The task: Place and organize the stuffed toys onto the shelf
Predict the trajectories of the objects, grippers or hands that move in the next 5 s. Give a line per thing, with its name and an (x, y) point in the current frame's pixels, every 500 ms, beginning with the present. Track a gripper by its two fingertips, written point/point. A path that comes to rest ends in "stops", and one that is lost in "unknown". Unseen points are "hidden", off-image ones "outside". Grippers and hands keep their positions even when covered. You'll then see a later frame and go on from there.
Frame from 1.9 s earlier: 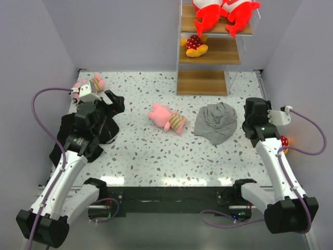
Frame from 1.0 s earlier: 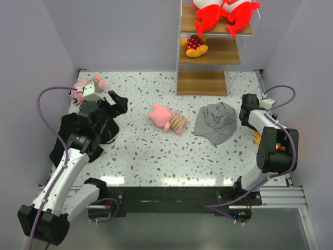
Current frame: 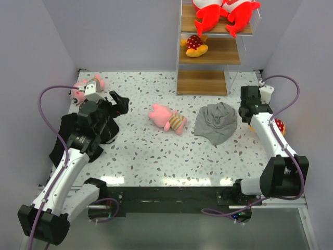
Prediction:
yellow plush in red dotted dress: (267, 125) (215, 114) (183, 119) (181, 122) (180, 115) (169, 95) (163, 87) (160, 86) (166, 87) (199, 73) (215, 74)
robot's left gripper: (111, 102)/(128, 99) (138, 100)/(152, 108) (157, 108)/(166, 124) (172, 110)/(177, 128) (177, 122)/(177, 122) (161, 93)/(162, 93) (157, 86)/(158, 86) (155, 86)/(155, 86) (152, 91)/(154, 87) (135, 88)/(147, 85) (110, 97)/(128, 95)
robot's right gripper: (259, 118)/(260, 118) (214, 109)/(214, 109) (191, 114)/(191, 114) (188, 116)/(189, 116) (187, 114)/(191, 115) (197, 112)/(204, 105) (175, 108)/(181, 105) (167, 104)/(169, 105) (176, 105)/(176, 105) (207, 93)/(207, 93) (219, 92)/(219, 92)

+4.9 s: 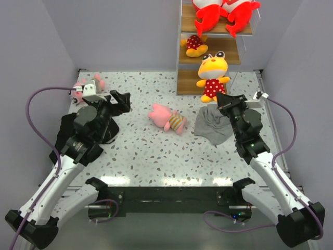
yellow plush in red dotted dress: (213, 76) (226, 59) (224, 57) (228, 51) (226, 49) (224, 47) (223, 46) (226, 46) (224, 46) (221, 43) (220, 43)
robot's right gripper: (218, 93)/(218, 93) (230, 75)/(230, 75) (228, 68)/(228, 69) (232, 60)/(233, 62) (231, 51)/(232, 55) (233, 56)/(233, 57) (233, 54)/(233, 56) (233, 56)/(233, 64) (233, 66)/(235, 71) (228, 58)/(229, 60) (229, 57)/(230, 60)

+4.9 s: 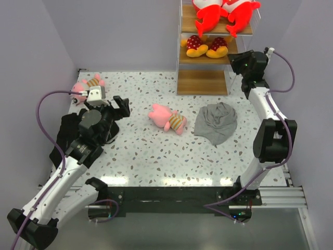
pink plush in striped shirt: (167, 118) (167, 118) (167, 118) (165, 117) (170, 106) (172, 114) (161, 128) (161, 130) (158, 131) stops
robot's left gripper: (108, 100)/(127, 98) (111, 101)/(130, 100) (113, 103)/(132, 101) (114, 103)/(132, 102) (114, 103)/(132, 102) (113, 103)/(131, 102) (112, 103)/(131, 101) (111, 103)/(130, 101) (103, 102)/(122, 98) (97, 102)/(116, 97) (98, 102)/(117, 97)
robot's right gripper: (229, 55)/(230, 58) (205, 85)/(210, 90) (179, 117)/(186, 123) (176, 120)/(180, 124) (179, 108)/(182, 109) (180, 115)/(184, 113) (160, 146)/(164, 136) (161, 152)/(170, 144) (157, 151)/(166, 156) (166, 138)/(171, 146) (163, 139)/(168, 147)

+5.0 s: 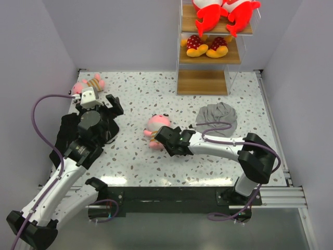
pink plush in striped shirt: (158, 131) (162, 126) (200, 111) (206, 90) (206, 84) (209, 81) (212, 80) (214, 78) (217, 79) stops
robot's left gripper: (98, 102)/(117, 97) (98, 102)/(117, 97) (98, 102)/(117, 97) (100, 102)/(119, 97) (101, 102)/(120, 98) (102, 102)/(121, 98) (102, 102)/(121, 98) (102, 102)/(122, 98) (103, 102)/(122, 99) (102, 97)/(120, 91) (82, 89)/(96, 81)
robot's right gripper: (163, 139)/(168, 147) (172, 135)/(172, 135) (199, 111)/(199, 111) (207, 93)/(207, 93) (209, 82)/(209, 82) (214, 84)/(214, 85) (218, 85)/(218, 85) (220, 83)/(220, 84) (221, 82)/(225, 88) (221, 89)/(228, 98) (204, 107)/(212, 112)

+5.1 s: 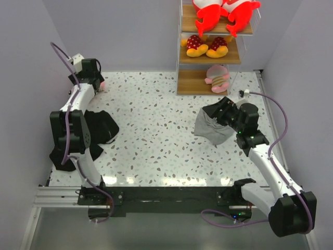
pink plush in striped shirt: (86, 89) (87, 89) (95, 85) (132, 88) (151, 115) (159, 132) stops
robot's left gripper: (82, 88)/(95, 80) (75, 91)/(86, 84) (88, 87)/(89, 87) (127, 84)/(127, 84) (149, 109)/(149, 109) (158, 125)/(159, 126) (149, 115)/(160, 123) (124, 98)/(141, 99) (120, 106)/(137, 106) stops
robot's right gripper: (204, 108)/(212, 112) (202, 110)/(210, 114) (202, 112)/(210, 116) (205, 116)/(215, 118) (206, 117)/(216, 119) (208, 118)/(218, 119) (208, 122)/(217, 124) (186, 132)/(194, 129) (177, 139)/(181, 127) (175, 146)/(175, 134) (174, 144)/(174, 134)

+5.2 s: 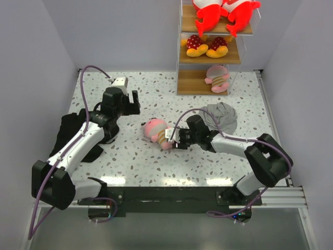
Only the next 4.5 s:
pink plush in striped shirt: (159, 133) (163, 122) (183, 107) (196, 94) (193, 83) (194, 80) stops
robot's left gripper: (122, 105)/(139, 105) (121, 106)/(139, 106) (119, 105)/(136, 104) (119, 105)/(136, 104) (121, 105)/(138, 104) (121, 104)/(138, 104) (121, 104)/(138, 104) (123, 103)/(140, 104) (134, 97)/(150, 105) (141, 100)/(154, 112)
robot's right gripper: (173, 144)/(173, 136) (176, 129)/(176, 129) (196, 116)/(196, 115) (200, 102)/(201, 101) (197, 93)/(198, 93) (198, 88)/(198, 88) (193, 92)/(200, 85) (186, 100)/(197, 92) (179, 109)/(196, 104) (188, 115)/(205, 115)

